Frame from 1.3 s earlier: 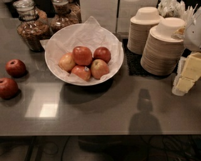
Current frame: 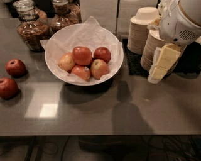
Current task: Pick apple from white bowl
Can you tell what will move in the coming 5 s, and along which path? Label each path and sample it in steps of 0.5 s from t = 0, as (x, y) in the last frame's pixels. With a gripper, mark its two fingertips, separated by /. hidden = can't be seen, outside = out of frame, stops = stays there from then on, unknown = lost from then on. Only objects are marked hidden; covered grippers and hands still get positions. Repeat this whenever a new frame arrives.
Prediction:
robot gripper: (153, 81)/(149, 27) (137, 81)/(137, 31) (123, 76)/(127, 31) (110, 71)/(116, 30) (100, 70)/(105, 29) (92, 72)/(95, 28) (88, 73)/(89, 30) (86, 74)/(86, 33) (83, 70)/(83, 39) (82, 66)/(81, 46) (82, 66)/(81, 45)

